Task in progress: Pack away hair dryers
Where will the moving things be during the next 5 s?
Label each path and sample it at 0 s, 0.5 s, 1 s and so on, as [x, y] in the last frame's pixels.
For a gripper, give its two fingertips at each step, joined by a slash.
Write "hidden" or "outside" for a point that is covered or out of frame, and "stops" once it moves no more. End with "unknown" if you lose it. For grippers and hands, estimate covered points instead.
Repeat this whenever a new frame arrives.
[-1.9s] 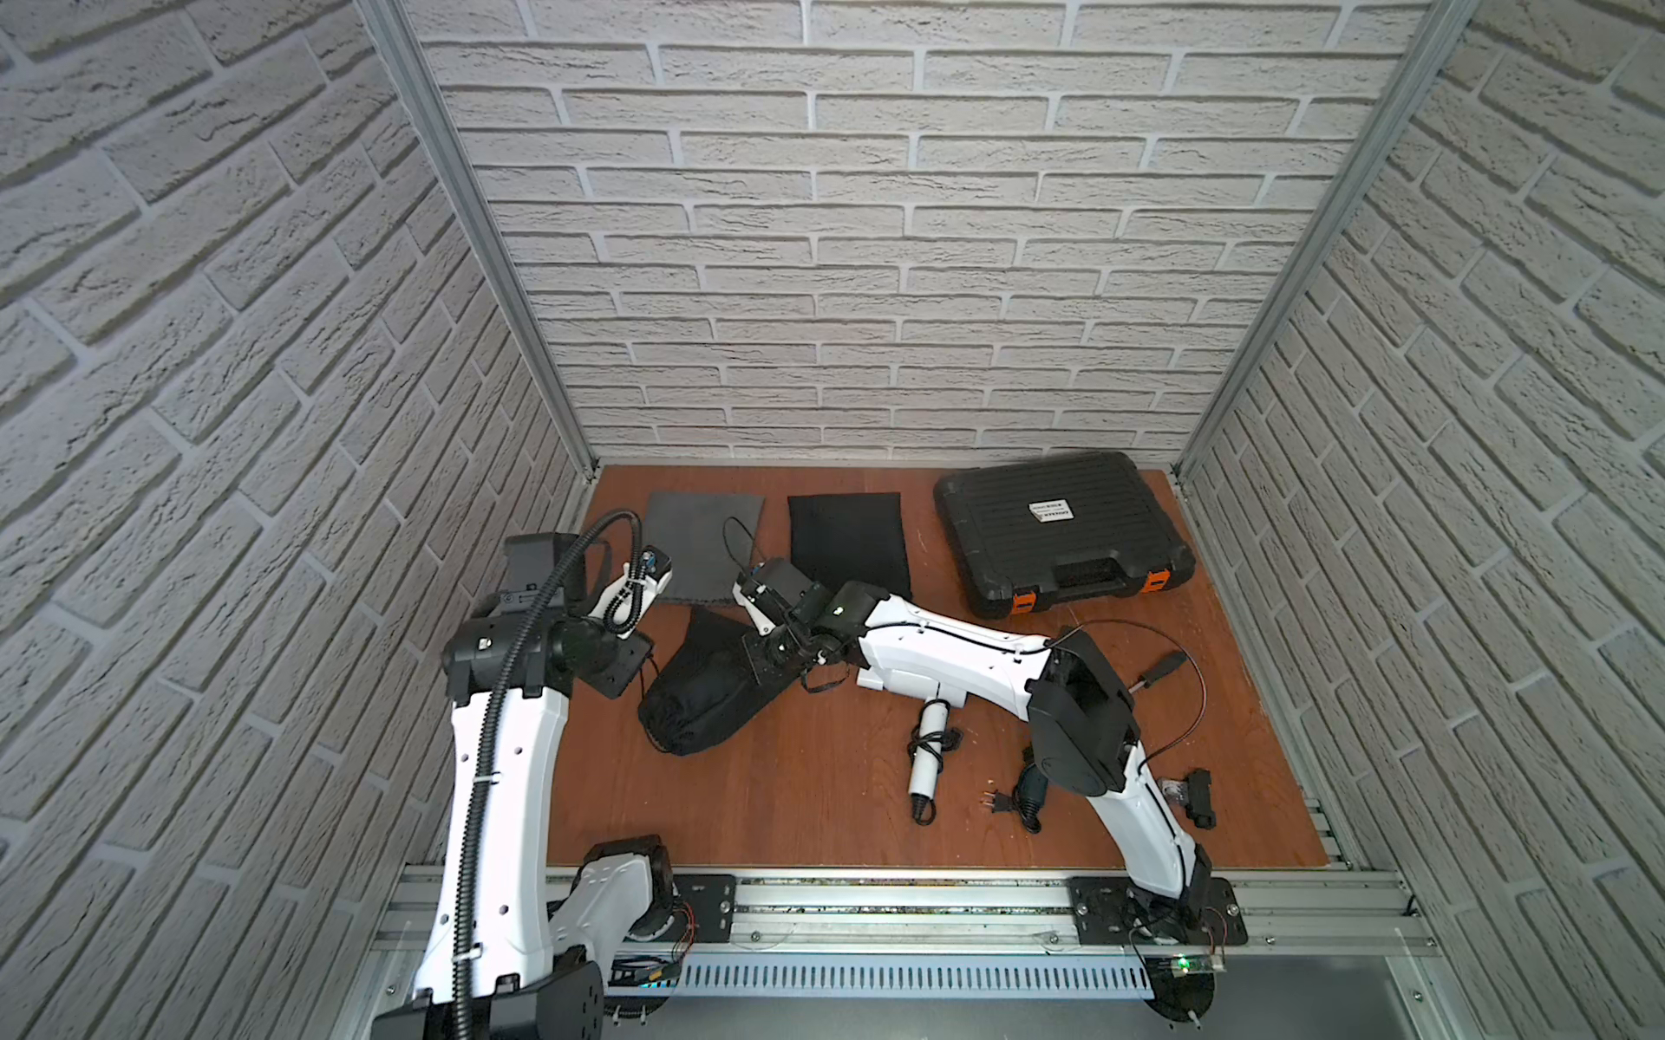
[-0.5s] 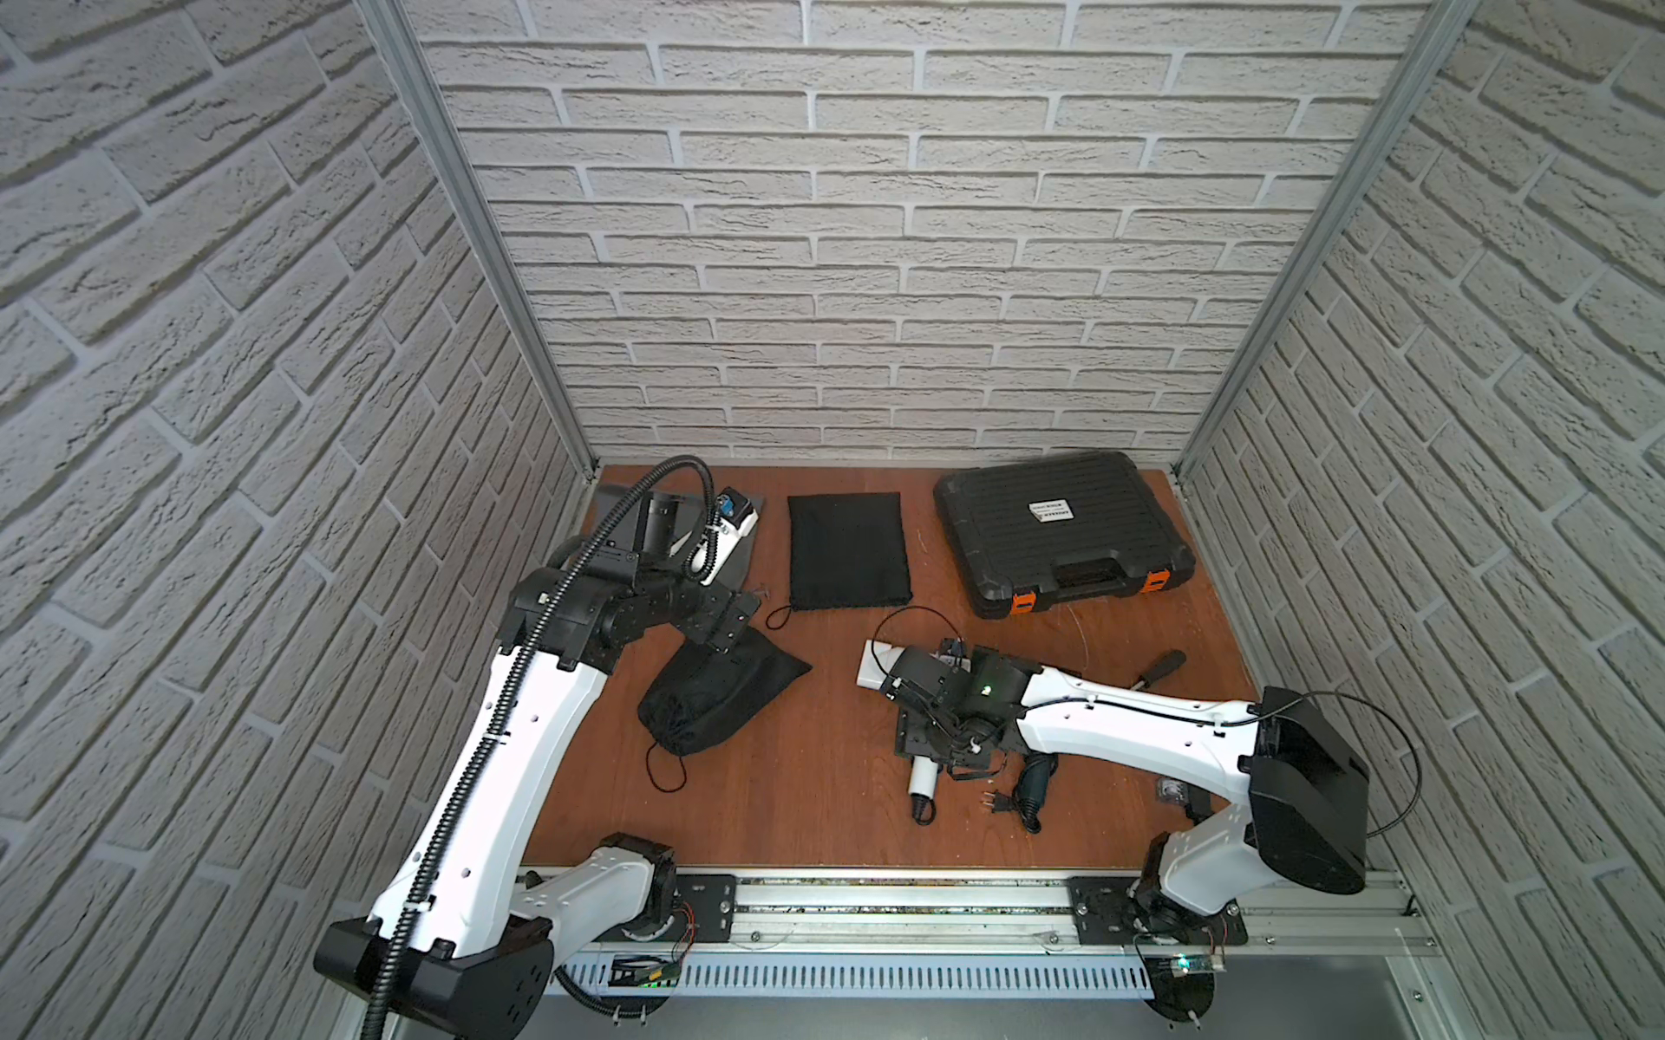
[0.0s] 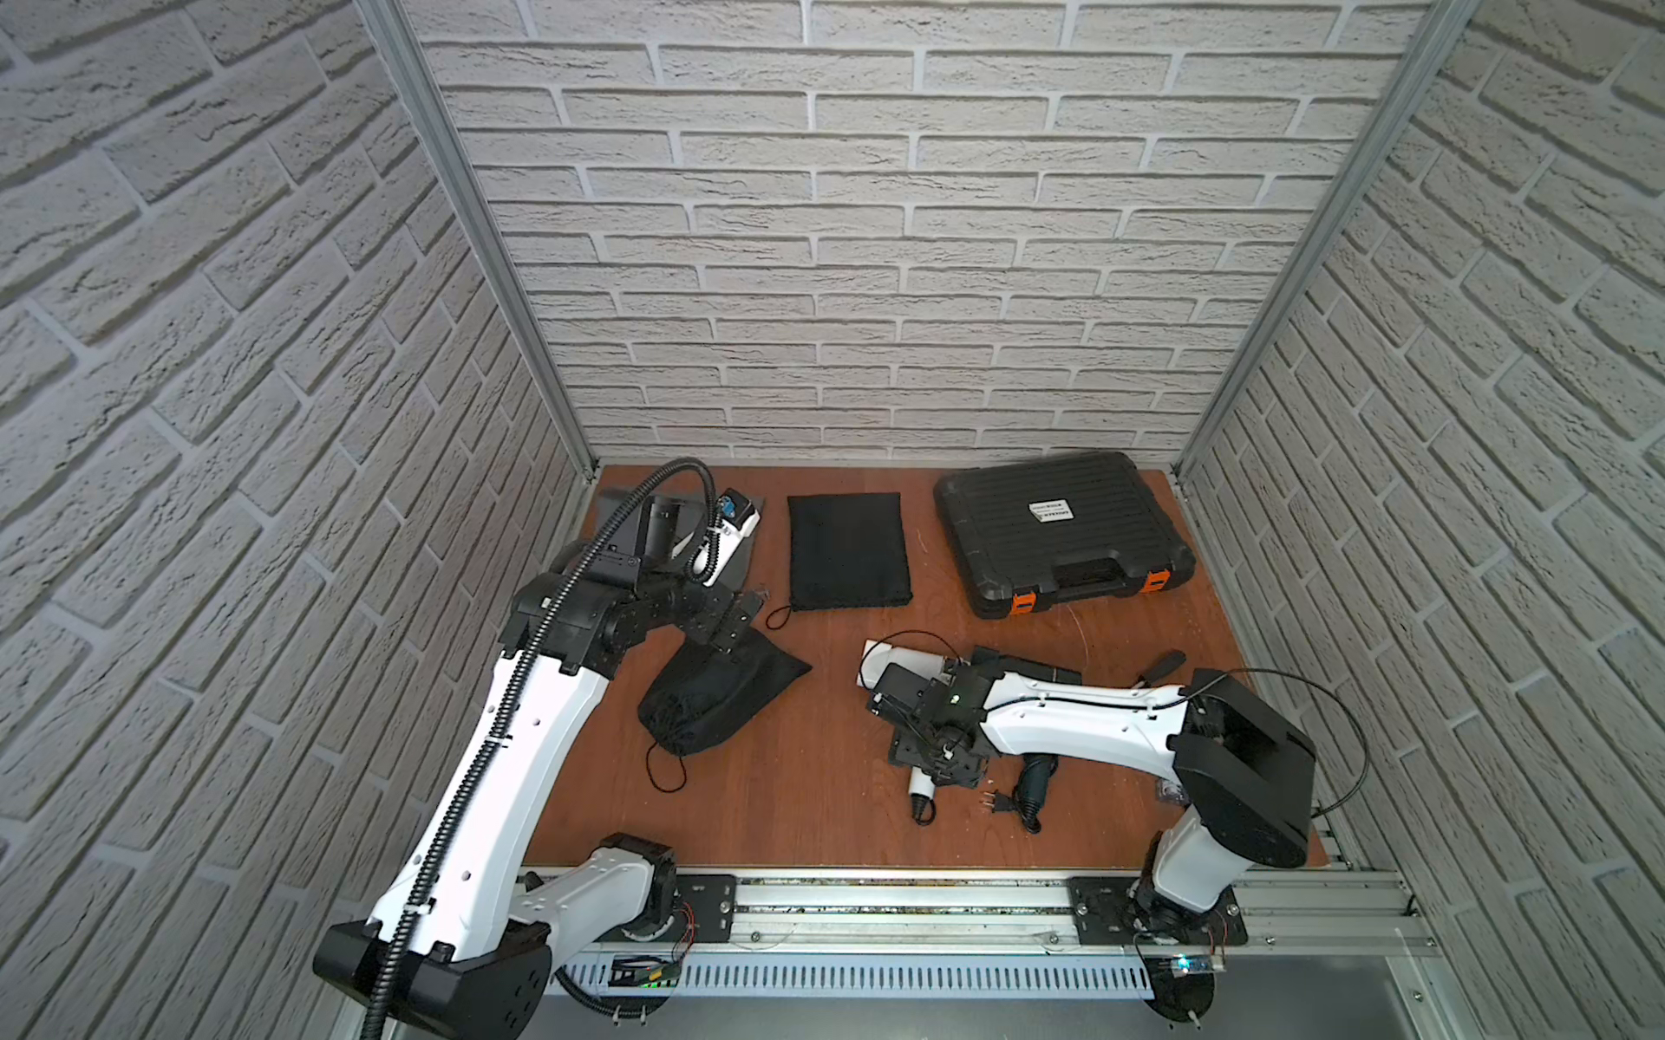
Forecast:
white folding hair dryer: [921, 707] [918, 707] [913, 707] [885, 701] [860, 643] [838, 585] [816, 585] [799, 588] stops
left gripper: [739, 642]/[747, 634] [741, 650]/[749, 642] [744, 647]/[752, 640] [741, 617]/[752, 602] [756, 570]/[769, 547] [785, 579]/[798, 557] [793, 603]/[810, 584] [796, 620]/[814, 603] stops
right gripper: [903, 759]/[944, 770] [905, 762]/[942, 770] [905, 767]/[931, 772] [892, 765]/[917, 766] [888, 724]/[911, 718] [878, 674]/[901, 663] [869, 662]/[893, 647] [861, 653]/[885, 637] [860, 657]/[884, 640] [846, 665]/[875, 642] [882, 667]/[895, 642]

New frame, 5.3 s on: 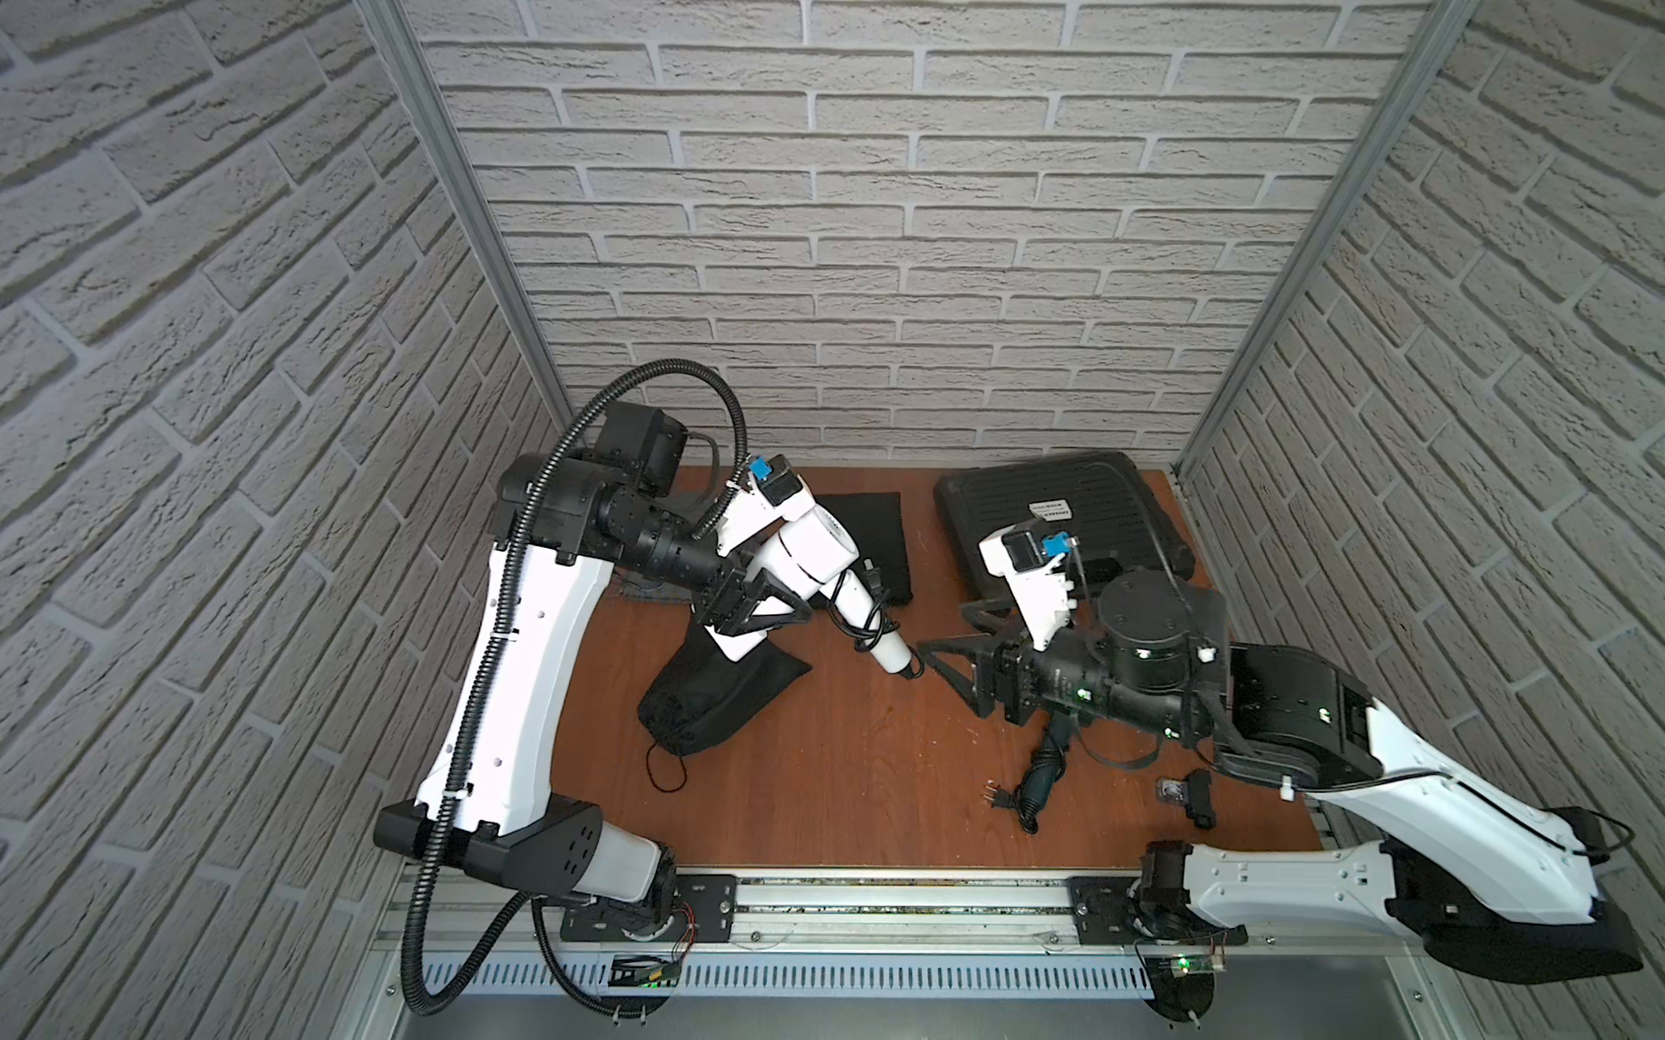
white folding hair dryer: [809, 588] [828, 599] [835, 601] [825, 594] [812, 586] [798, 573] [781, 547] stops
left gripper: [794, 624]/[812, 606] [811, 641]/[829, 623] [816, 645]/[837, 629] [814, 633]/[833, 616] [810, 618]/[827, 600] [804, 599]/[819, 580] [791, 569]/[804, 549] [788, 557]/[801, 539] [795, 552]/[808, 532] stops
right gripper: [926, 666]/[921, 642] [925, 681]/[919, 660] [911, 688]/[916, 667] [886, 681]/[893, 661] [858, 671]/[864, 652] [827, 653]/[832, 635] [798, 613]/[804, 597] [802, 605]/[811, 589] [831, 607]/[842, 590] [812, 600]/[826, 582] [792, 593]/[806, 575]

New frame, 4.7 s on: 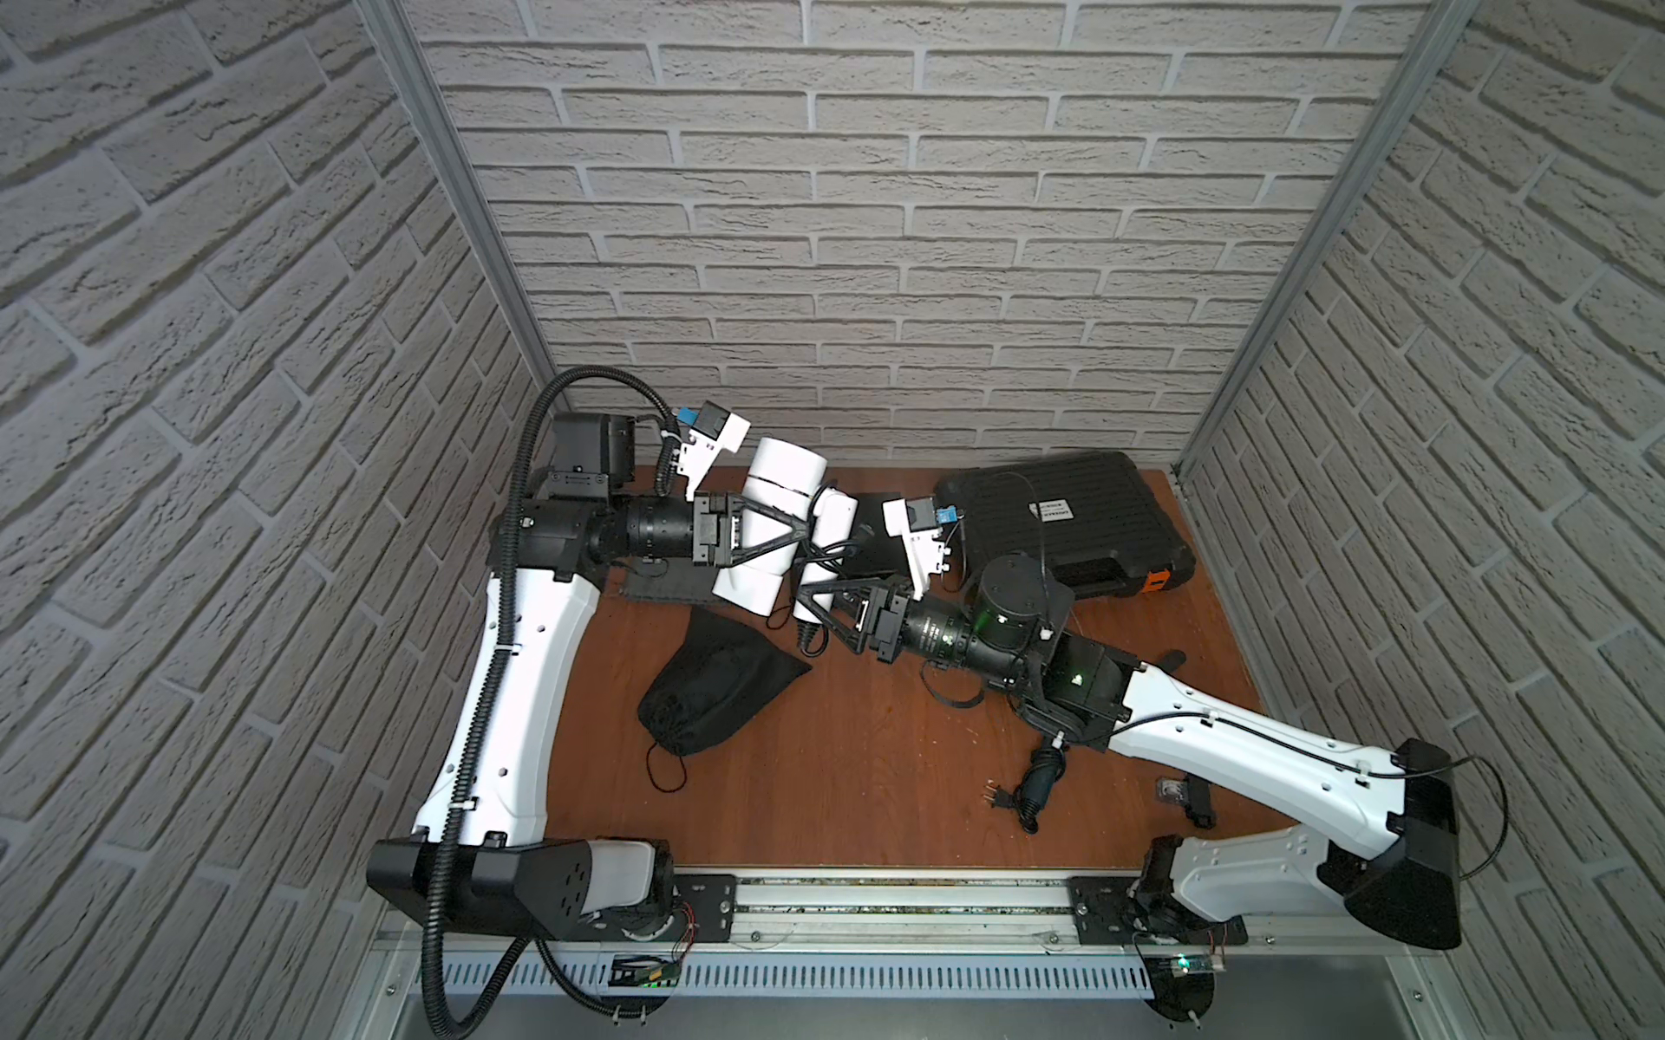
white folding hair dryer: [783, 536] [783, 533] [825, 534] [869, 535] [908, 536] stops
left gripper: [794, 543]/[809, 525] [794, 541]/[809, 523] [763, 554]/[777, 535] [731, 568]/[743, 548] [699, 581]/[709, 560] [673, 589]/[683, 570] [663, 597]/[676, 579] [666, 608]/[681, 592] [671, 608]/[686, 593] [675, 602]/[683, 595] [669, 530]/[676, 525]
right gripper: [799, 598]/[814, 580] [789, 591]/[802, 572] [827, 592]/[843, 574] [869, 594]/[888, 576] [906, 595]/[927, 577] stops

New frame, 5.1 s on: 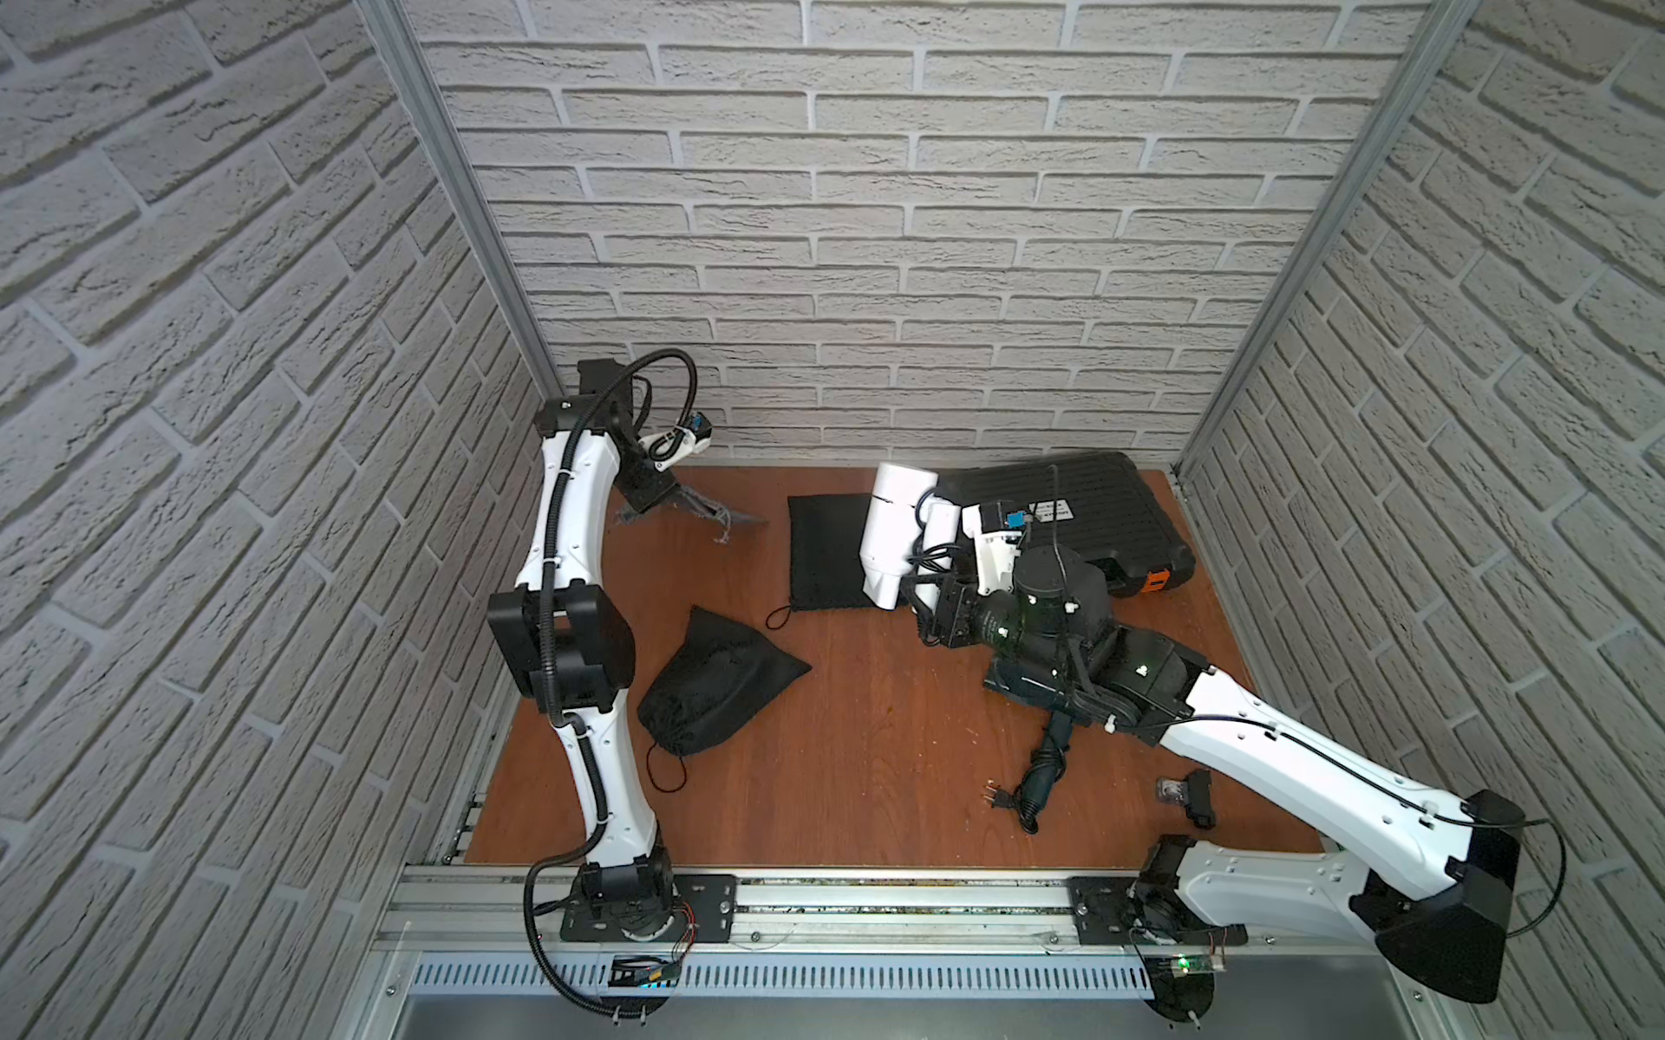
white folding hair dryer: [911, 543] [952, 537] [1051, 523] [1051, 538] [1054, 538] [1043, 543] [1043, 545] [1043, 549] [1048, 550] stops
grey drawstring pouch: [692, 507] [776, 567] [887, 655] [895, 684] [877, 569] [858, 624] [851, 639] stops
left gripper: [666, 504]/[674, 499] [756, 556]/[764, 550] [832, 611]/[840, 606] [848, 642]/[856, 637] [848, 546]/[856, 541] [814, 653]/[822, 647] [807, 692]/[820, 685] [801, 717]/[819, 709] [806, 713]/[817, 707] [811, 703]/[819, 698] [815, 687]/[822, 682]
right gripper: [908, 595]/[929, 580] [947, 591]/[968, 576] [1035, 585]/[1059, 569] [1041, 595]/[1064, 580] [1043, 595]/[1067, 580] [1035, 601]/[1059, 585] [1035, 602]/[1059, 587] [1035, 606]/[1059, 590] [1040, 607]/[1063, 592] stops

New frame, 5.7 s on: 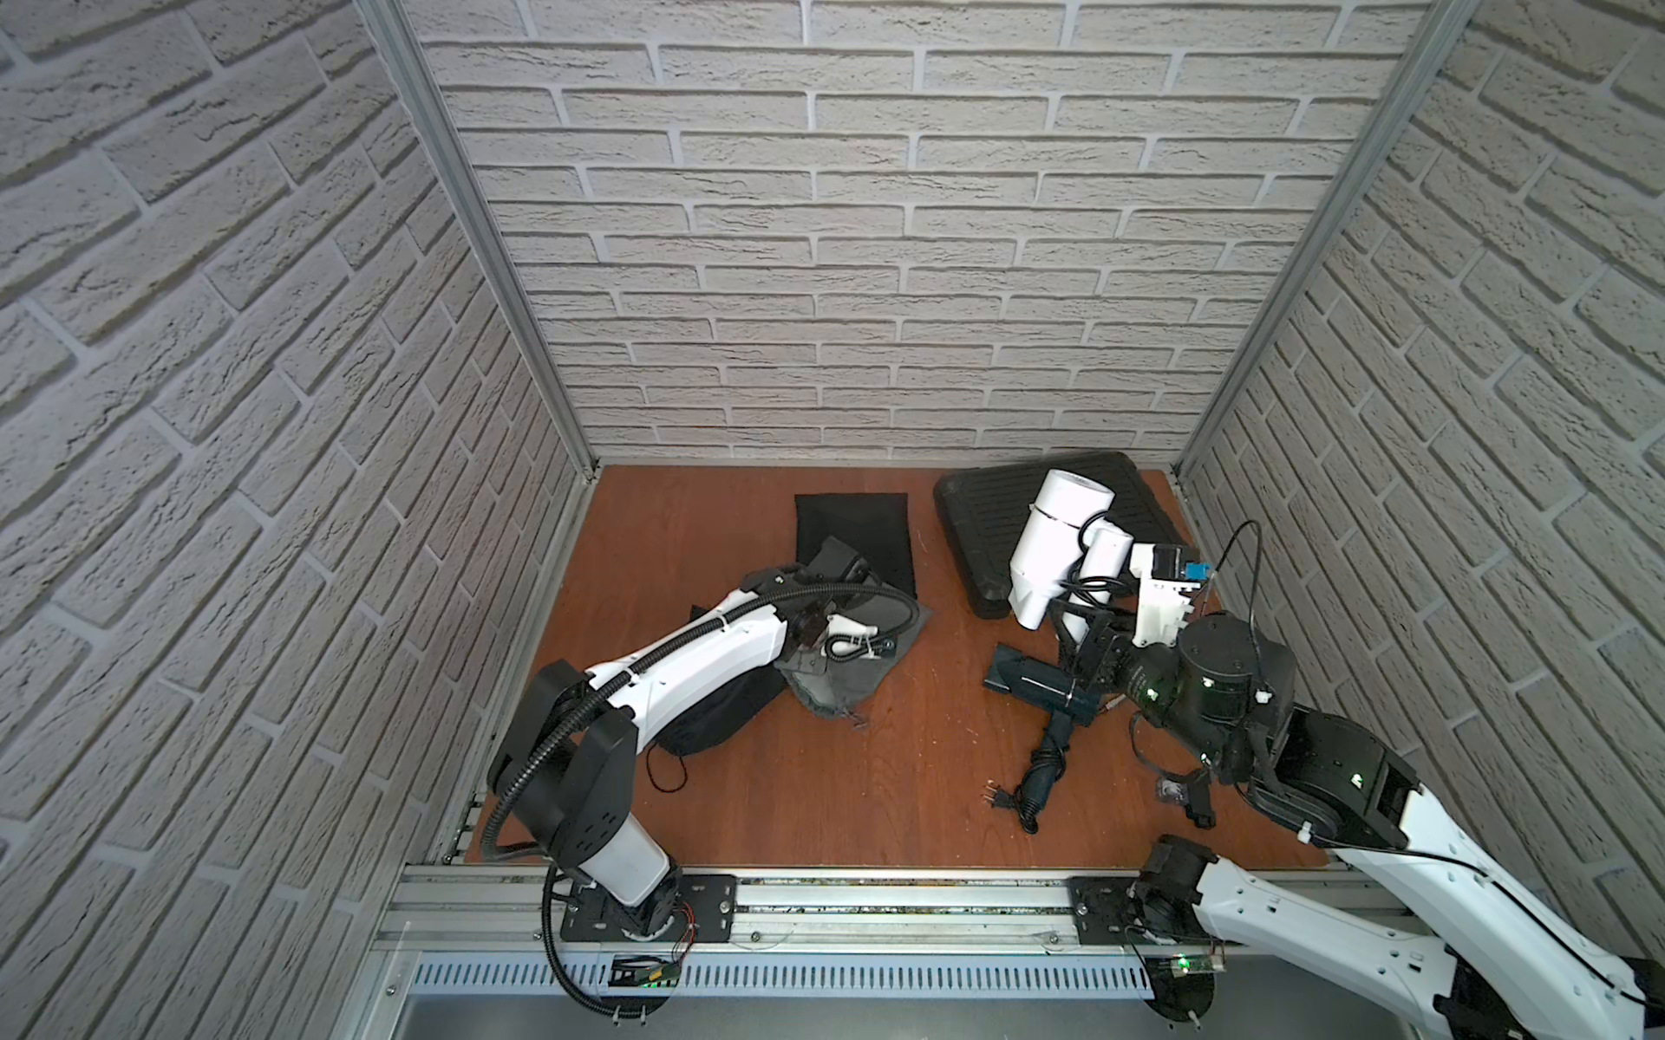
white folding hair dryer: [1067, 556] [1022, 598] [966, 638] [876, 661] [830, 656] [817, 659] [805, 660] [795, 658] [804, 651] [818, 645] [832, 647]
grey drawstring pouch: [848, 645] [850, 630] [836, 612] [784, 583] [808, 588] [813, 591] [812, 593] [801, 595] [808, 598] [816, 603] [813, 611]
left gripper: [820, 666]/[827, 660] [827, 619]/[835, 614] [818, 576]/[826, 571] [764, 553]/[772, 548] [776, 561]/[783, 556] [790, 571]/[798, 566] [803, 582]/[811, 577] [815, 595]/[822, 590] [821, 604]/[829, 599] [824, 613]/[832, 608] [821, 622]/[829, 617]
right gripper: [1056, 616]/[1080, 603] [1023, 657]/[1039, 639] [978, 694]/[988, 672] [893, 710]/[901, 687] [840, 699]/[850, 678] [824, 698]/[833, 677] [810, 695]/[818, 675] [801, 692]/[808, 671] [809, 682]/[817, 663] [823, 672]/[831, 654] [838, 668]/[846, 650]

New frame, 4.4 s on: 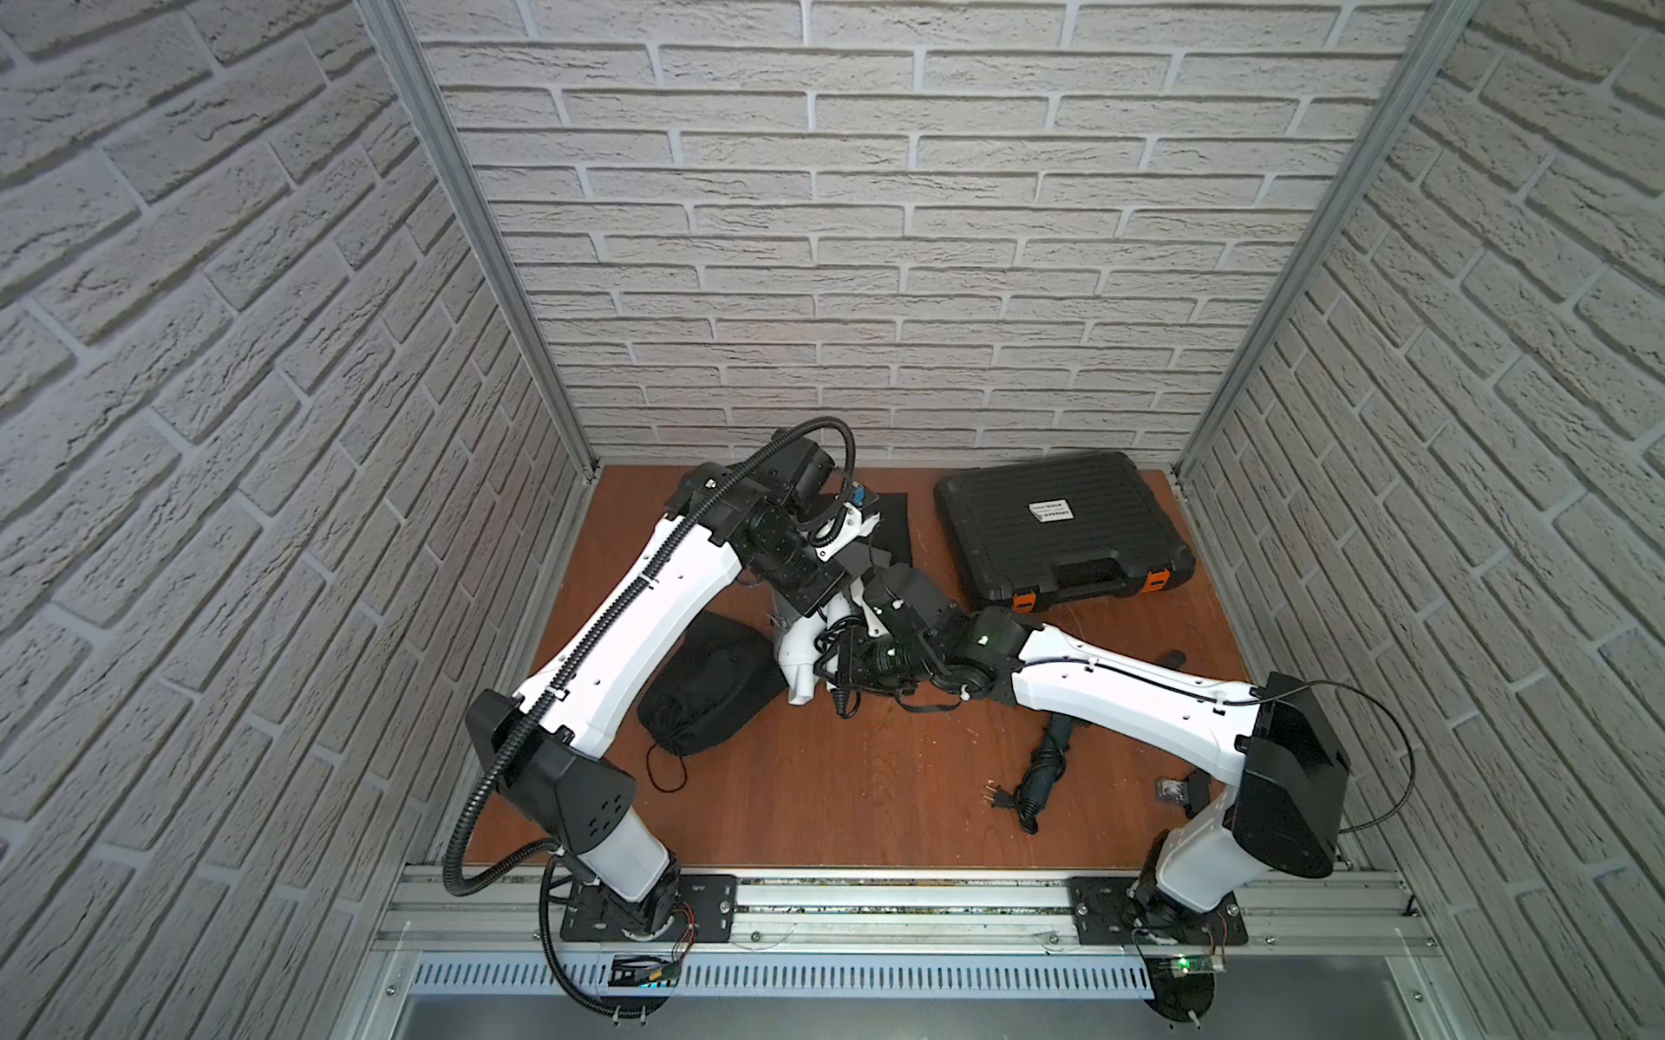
white folding hair dryer: [814, 645] [832, 647] [829, 647] [825, 647] [814, 647] [822, 645] [829, 645] [834, 641] [835, 673] [840, 671] [845, 660]
grey drawstring pouch: [817, 601] [814, 611] [808, 613] [803, 616] [791, 622] [799, 626] [810, 637] [820, 638] [828, 681] [834, 679] [838, 666]
left gripper: [825, 611]/[832, 606] [822, 621]/[830, 616] [816, 626]/[824, 621] [810, 631]/[818, 626] [822, 642]/[829, 637] [831, 641]/[839, 635] [847, 656]/[855, 651] [855, 656]/[863, 651] [848, 626]/[855, 621] [838, 615]/[845, 610] [830, 611]/[838, 606]
right gripper: [820, 673]/[827, 655] [838, 668]/[845, 650] [839, 667]/[847, 649] [840, 666]/[848, 648] [832, 666]/[840, 647] [846, 657]/[854, 639] [859, 655]/[867, 637] [861, 651]/[869, 631] [855, 644]/[861, 621] [862, 643]/[868, 619] [871, 645]/[877, 619]

